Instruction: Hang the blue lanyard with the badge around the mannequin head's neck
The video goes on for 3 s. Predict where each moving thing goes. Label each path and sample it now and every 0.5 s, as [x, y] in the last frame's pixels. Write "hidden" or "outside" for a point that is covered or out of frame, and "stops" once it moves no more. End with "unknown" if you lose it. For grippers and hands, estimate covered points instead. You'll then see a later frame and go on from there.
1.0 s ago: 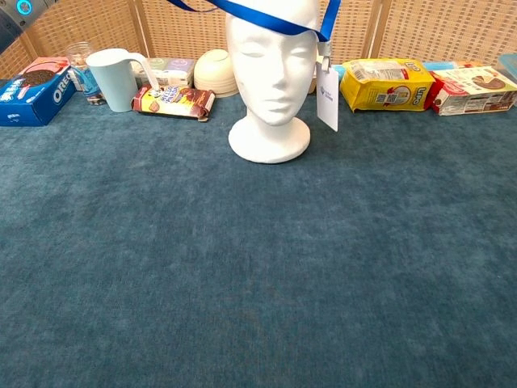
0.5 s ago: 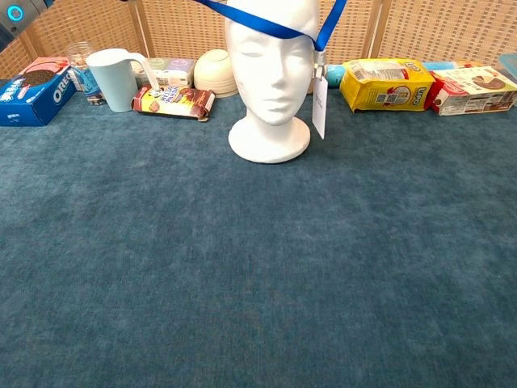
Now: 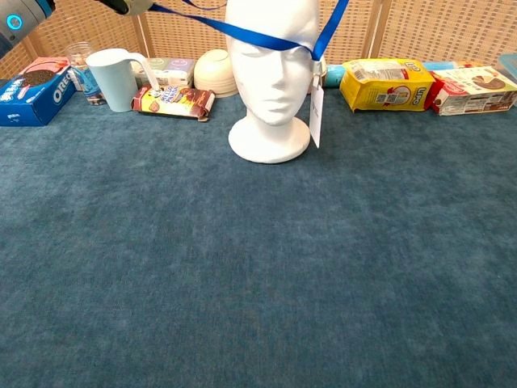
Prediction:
blue lanyard with badge: [279, 47] [321, 97] [303, 155] stops
robot's left hand: outside [130, 16] [130, 15] [106, 5] outside outside outside

